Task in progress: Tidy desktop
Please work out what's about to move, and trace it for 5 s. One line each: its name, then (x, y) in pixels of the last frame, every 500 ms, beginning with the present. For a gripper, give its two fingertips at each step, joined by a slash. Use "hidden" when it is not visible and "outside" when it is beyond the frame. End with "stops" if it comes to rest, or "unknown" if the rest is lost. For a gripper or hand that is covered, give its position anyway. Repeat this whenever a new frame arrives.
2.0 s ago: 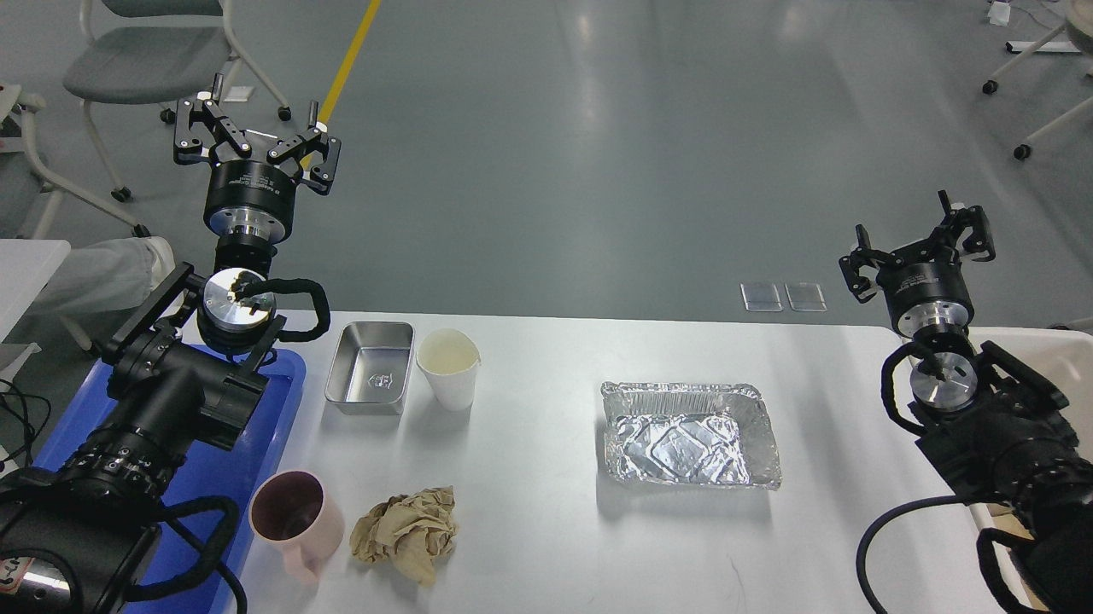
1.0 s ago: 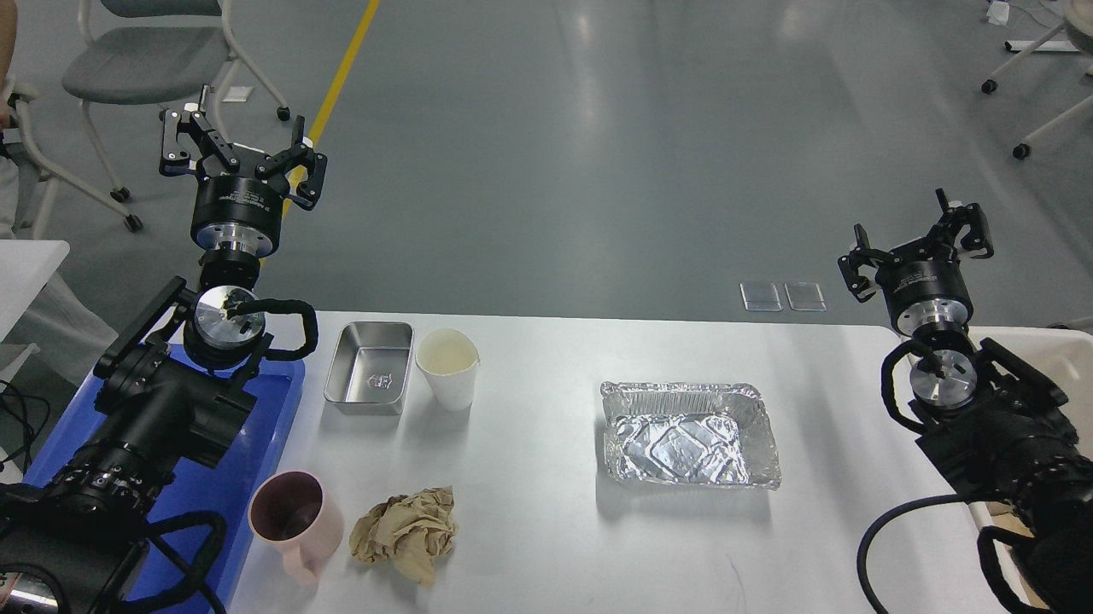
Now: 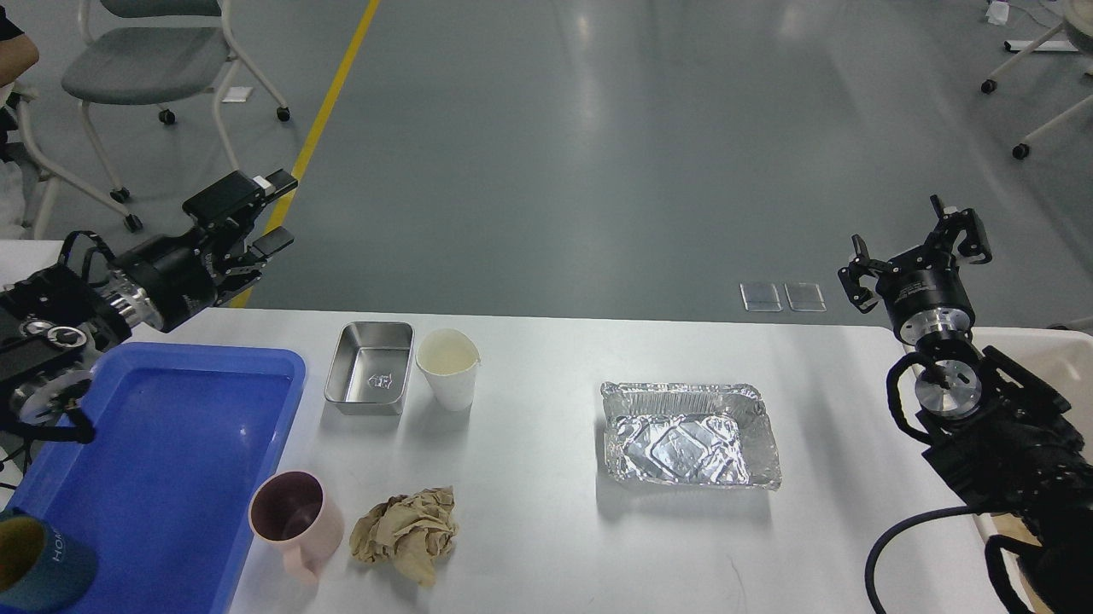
robot's left gripper: (293, 177)/(288, 229) (235, 248)/(210, 287) (237, 418)/(188, 422) (185, 446)/(130, 453) (141, 329)/(93, 345) (94, 203)/(61, 243) (122, 291)/(84, 329) (232, 426)/(180, 432) (269, 495)/(217, 486) (280, 488)/(224, 481) (298, 490)/(261, 485)
robot's right gripper: (929, 195)/(858, 231) (906, 196)/(838, 233) (885, 203)/(819, 240) (852, 216)/(790, 254) (846, 216)/(785, 254) (836, 217)/(775, 255) (830, 217)/(770, 255) (809, 219)/(754, 262) stops

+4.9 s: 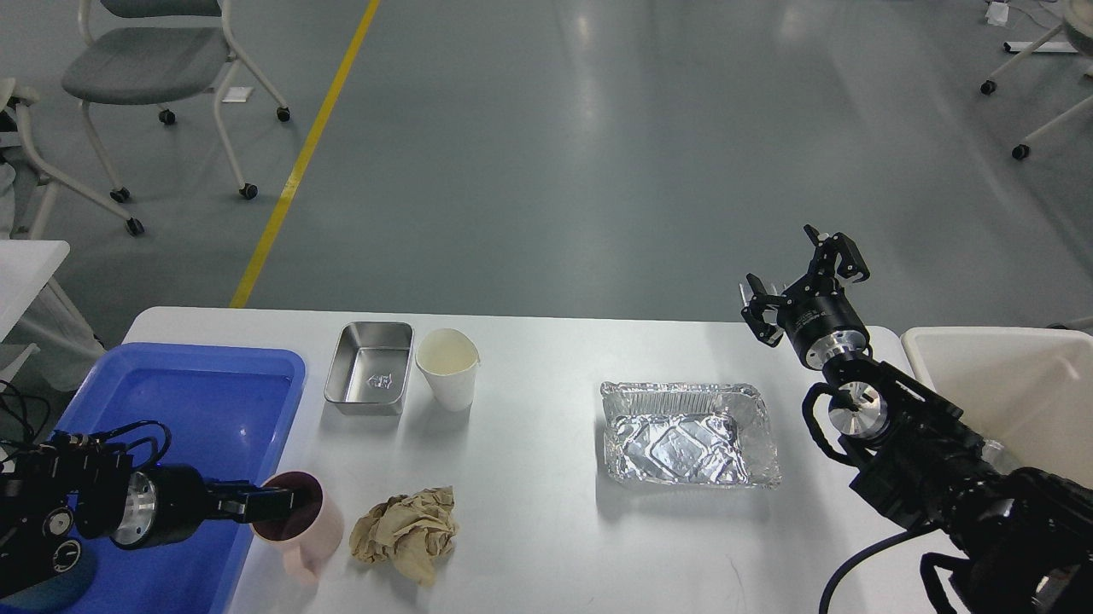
pink mug: (297, 520) (298, 520) (277, 515) (203, 504) (149, 506) (144, 531) (141, 548) (144, 554) stops
robot's left gripper: (301, 491)/(254, 484) (278, 495)/(266, 493) (272, 501)/(272, 501) (178, 479)/(178, 479) (97, 476)/(95, 476) (113, 514)/(111, 514) (103, 524)/(97, 524) (117, 536)/(99, 535) (134, 515)/(70, 513) (138, 387)/(72, 399) (81, 253)/(12, 277)

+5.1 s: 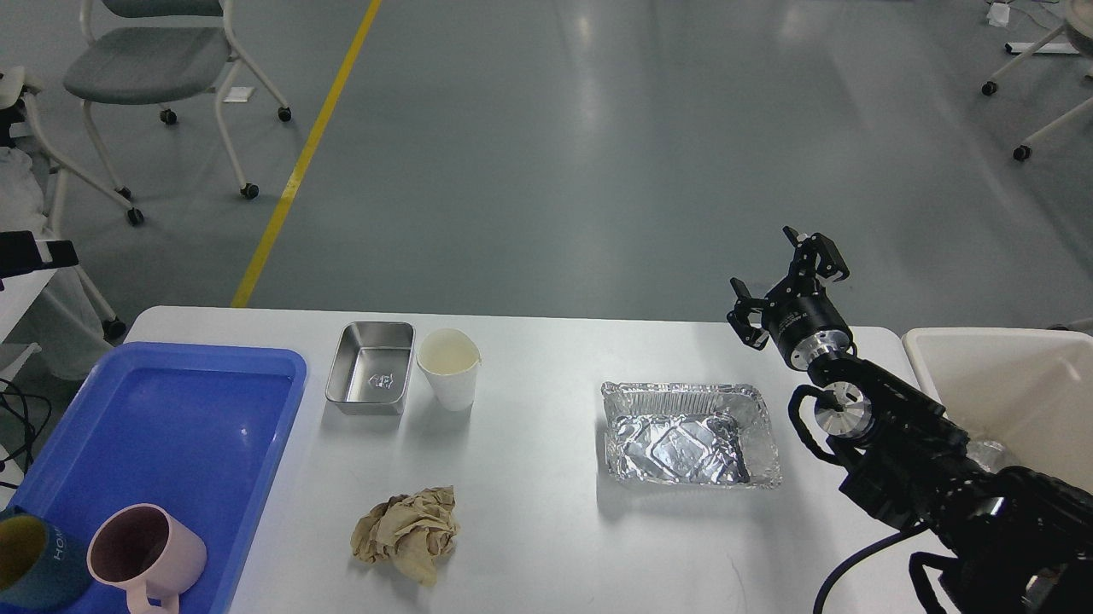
small steel tray: (371, 367) (371, 367) (371, 367) (371, 367) (371, 367) (372, 367) (373, 367) (373, 371) (346, 363) (277, 345) (204, 378)
robot's left gripper: (63, 240)/outside (6, 192)/outside (154, 261)/(92, 279) (296, 324)/(241, 330) (330, 347)/(286, 350) (337, 360)/(304, 364) (345, 373)/(330, 375) (339, 384)/(339, 384) (297, 359)/(297, 359) (239, 351)/(239, 351) (130, 393)/(130, 393)

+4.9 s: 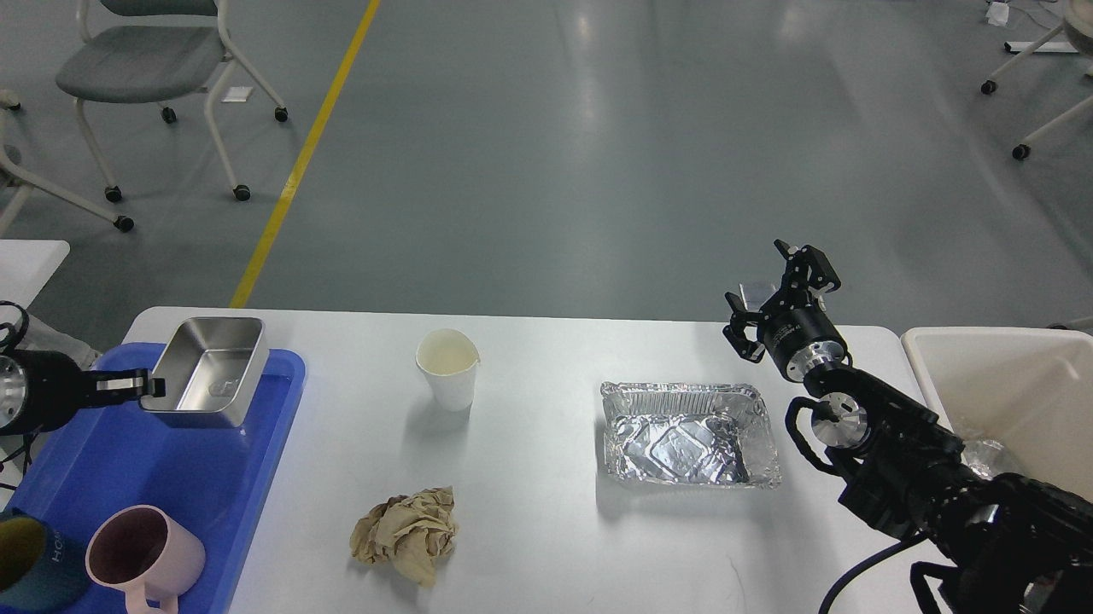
small steel tray: (207, 372) (196, 396) (204, 411) (211, 422) stops
robot's left gripper: (166, 381)/(166, 381) (143, 414)/(143, 414) (163, 427)/(162, 427) (170, 437)/(161, 439) (184, 428)/(139, 436) (216, 295)/(165, 317) (282, 76)/(264, 127) (211, 26)/(275, 88) (228, 134)/(310, 160) (222, 132)/(305, 156) (217, 130)/(300, 154)
robot's right gripper: (773, 240)/(729, 288) (773, 245)/(730, 293) (784, 252)/(741, 299) (783, 250)/(739, 297) (783, 247)/(739, 295) (781, 244)/(737, 292) (794, 240)/(750, 288) (823, 233)/(777, 281) (860, 194)/(830, 253) (848, 190)/(846, 252) (960, 262)/(993, 293)

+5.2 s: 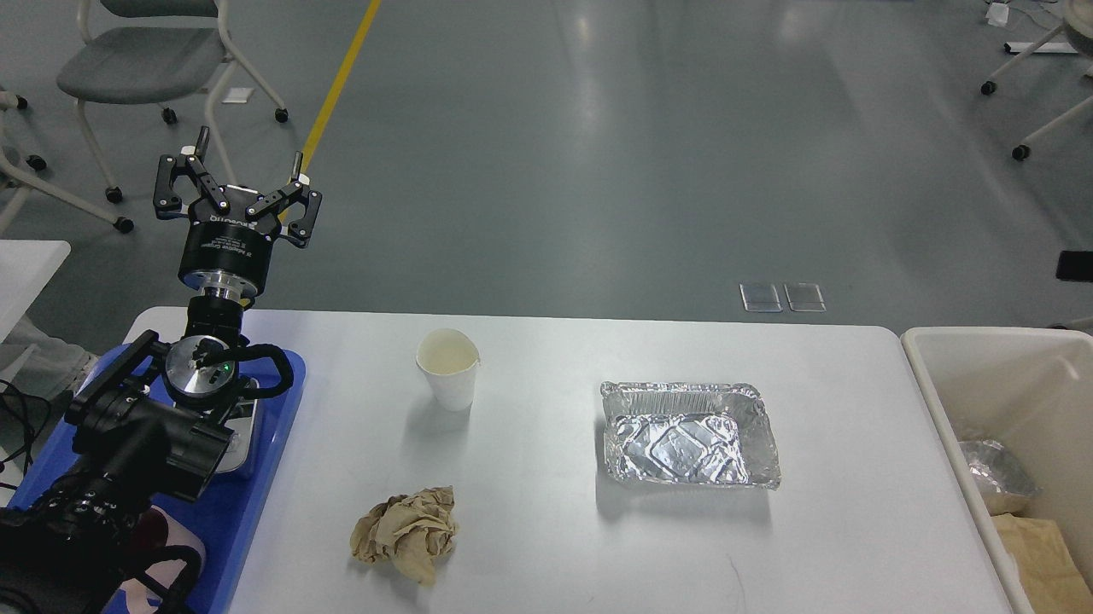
aluminium foil tray: (690, 437) (690, 437) (690, 437) (690, 437) (690, 437) (688, 436) (678, 435) (679, 430) (704, 367) (705, 332) (701, 341)
robot's left gripper: (217, 129)/(300, 152) (212, 128)/(295, 152) (205, 129)/(288, 155) (198, 129)/(282, 155) (198, 132)/(281, 159) (196, 131)/(280, 158) (195, 129)/(279, 156) (194, 131)/(278, 158) (198, 148)/(280, 173) (198, 148)/(280, 173) (209, 148)/(288, 179)
robot's right gripper: (1030, 263)/(1068, 289) (985, 300)/(1027, 317) (844, 364)/(893, 374) (780, 407)/(829, 410) (742, 428)/(792, 427) (726, 437)/(755, 434) (728, 442)/(728, 442) (734, 431)/(734, 431) (758, 369)/(758, 369) (753, 349)/(753, 349) (745, 362)/(745, 362)

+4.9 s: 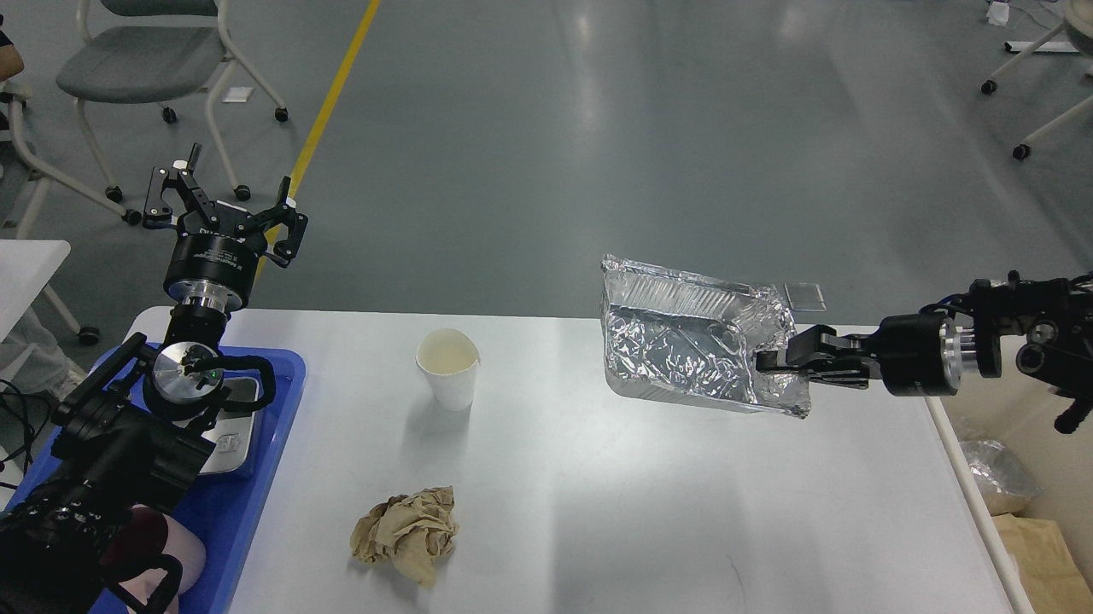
aluminium foil tray: (702, 338) (694, 362) (694, 368) (693, 374) (683, 376) (678, 377) (674, 378) (668, 379) (663, 383) stops
robot's left gripper: (207, 146)/(286, 177) (206, 126)/(288, 157) (324, 104)/(373, 164) (276, 171)/(280, 226) (186, 163)/(193, 221) (164, 204)/(118, 248) (176, 310)/(107, 337) (154, 338)/(78, 355) (219, 311)/(154, 328) (378, 309)/(321, 316) (444, 328)/(391, 329)
robot's right gripper: (750, 361)/(750, 361) (742, 385)/(742, 385) (741, 387)/(741, 387) (738, 394)/(738, 394) (728, 395)/(728, 395) (726, 394)/(726, 394) (717, 396)/(717, 396) (714, 397)/(714, 397) (712, 401)/(712, 401) stops

